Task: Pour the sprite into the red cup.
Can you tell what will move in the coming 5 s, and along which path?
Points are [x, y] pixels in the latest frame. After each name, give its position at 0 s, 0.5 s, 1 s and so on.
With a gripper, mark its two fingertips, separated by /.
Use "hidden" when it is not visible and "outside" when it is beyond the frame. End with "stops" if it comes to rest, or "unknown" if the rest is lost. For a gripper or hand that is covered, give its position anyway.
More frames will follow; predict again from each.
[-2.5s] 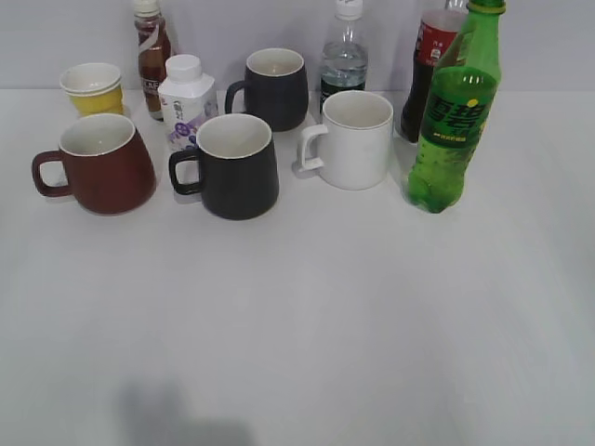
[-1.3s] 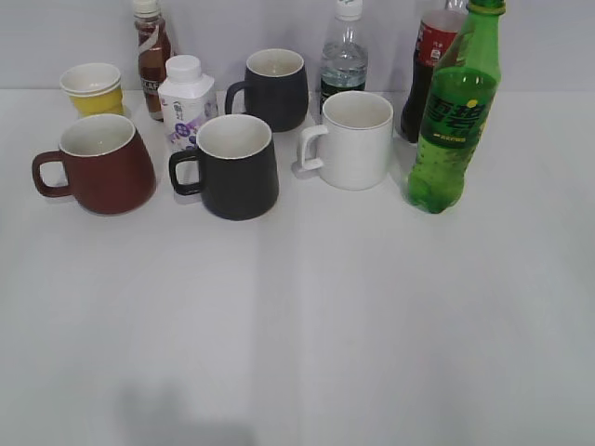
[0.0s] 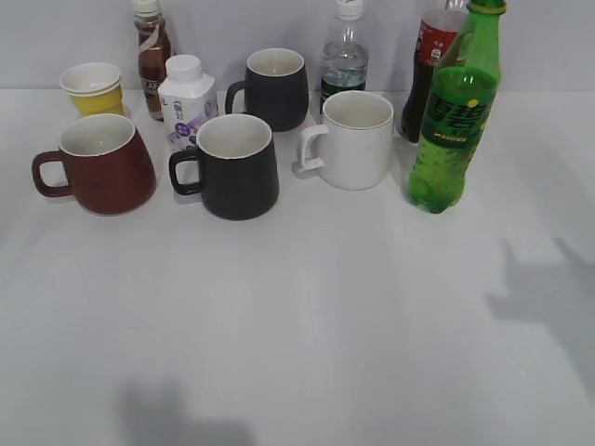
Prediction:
red mug: [102, 164] [102, 164] [102, 164] [109, 160] [117, 157] [72, 140] [50, 136] [54, 146] [58, 155] [143, 198] [251, 213]
green Sprite bottle: [456, 111] [456, 111] [456, 111] [456, 111] [456, 111] [456, 111] [459, 109] [464, 105] [470, 101] [483, 46] [450, 10]
robot's left gripper: outside outside [14, 189]/[43, 192] [42, 156]/[69, 159] [82, 146]/[86, 147] [29, 114]/[33, 115] outside outside [4, 121]/[9, 122] [102, 158]/[106, 161] [222, 167]/[226, 170]
robot's right gripper: outside outside outside outside outside [497, 129]/[561, 113] [433, 125]/[491, 112] [425, 132]/[476, 126] [434, 124]/[468, 121] [450, 64]/[490, 51] [423, 43]/[459, 9]

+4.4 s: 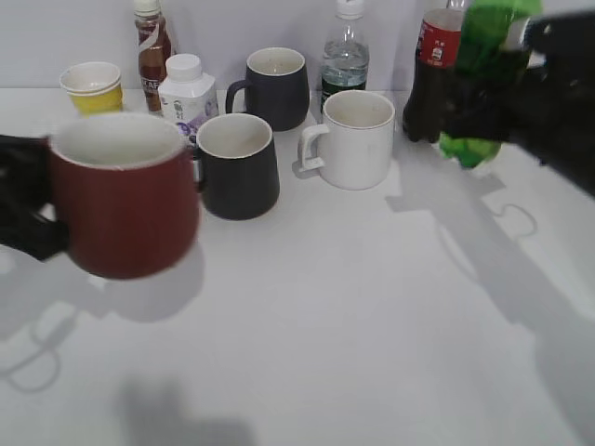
red mug: [118, 194] [241, 215] [271, 200] [287, 203] [294, 212] [297, 218] [299, 223] [301, 232] [302, 239] [303, 247] [303, 251]
green Sprite bottle: [490, 54] [453, 13] [439, 3] [420, 6] [402, 43] [396, 75] [397, 93] [397, 99] [398, 101] stops
robot's left gripper: [76, 149]/[81, 152] [204, 170]/[208, 173] [248, 149]/[251, 152] [256, 155]/[259, 158] [263, 152]/[266, 155] [272, 161]/[275, 164] [273, 161]/[275, 165] [277, 168]/[280, 171] [280, 173]/[283, 176] [283, 178]/[286, 182] [285, 180]/[287, 184]
robot's right gripper: [452, 80]/[491, 72] [426, 47]/[462, 16] [411, 9]/outside [393, 32]/outside [396, 76]/[408, 25] [395, 96]/[399, 45] [405, 101]/[405, 52] stops

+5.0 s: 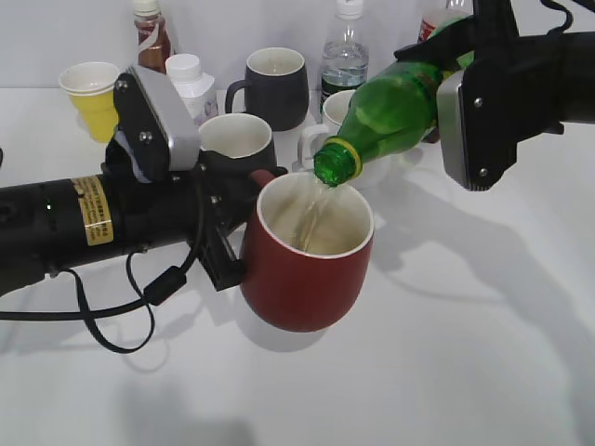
red mug: [303, 251] [303, 252] [303, 252] [303, 253] [296, 233] [255, 170] [138, 107] [77, 85] [86, 115] [96, 144] [102, 155]
green Sprite bottle: [400, 105] [401, 107] [401, 107] [400, 100] [397, 81] [399, 38] [440, 14] [466, 8] [472, 28] [478, 47] [483, 54]
robot's left gripper: [285, 180]/[287, 184] [285, 180]/[287, 184] [285, 181]/[287, 184] [285, 181]/[287, 185] [285, 179]/[288, 183] [238, 112]/[241, 115] [106, 61]/[110, 63] outside [33, 105]/[37, 105] [53, 133]/[57, 134] [60, 130]/[63, 131]
robot's right gripper: [409, 99]/[402, 54] [409, 99]/[401, 54] [409, 97]/[401, 53] [409, 96]/[401, 51] [408, 89]/[405, 42] [382, 73]/[398, 24] outside outside [461, 29]/[499, 27] [446, 75]/[481, 71] [454, 72]/[489, 69]

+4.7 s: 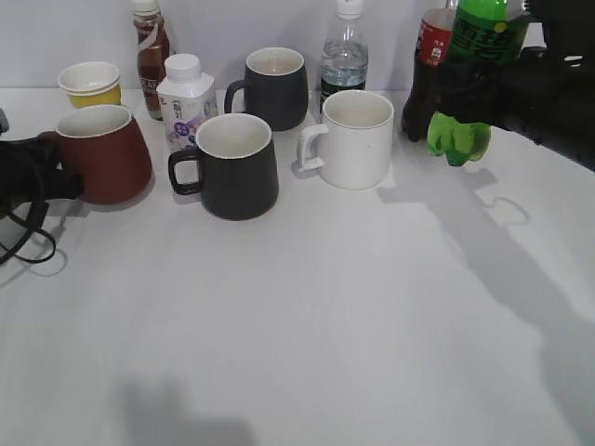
green Sprite bottle: [481, 54] [484, 54] [487, 55] [465, 95] [469, 96] [466, 99] stops
robot's left gripper: [58, 142]/[61, 143] [64, 141]/[68, 142] [56, 146]/[79, 150] [24, 150]/[51, 156] outside/[7, 160] outside outside stops
robot's right gripper: [446, 73]/[481, 69] [454, 73]/[489, 69] [454, 73]/[489, 69] [433, 117]/[465, 113] [430, 119]/[469, 117] [435, 132]/[491, 131] [493, 241]/[548, 237] outside outside stops

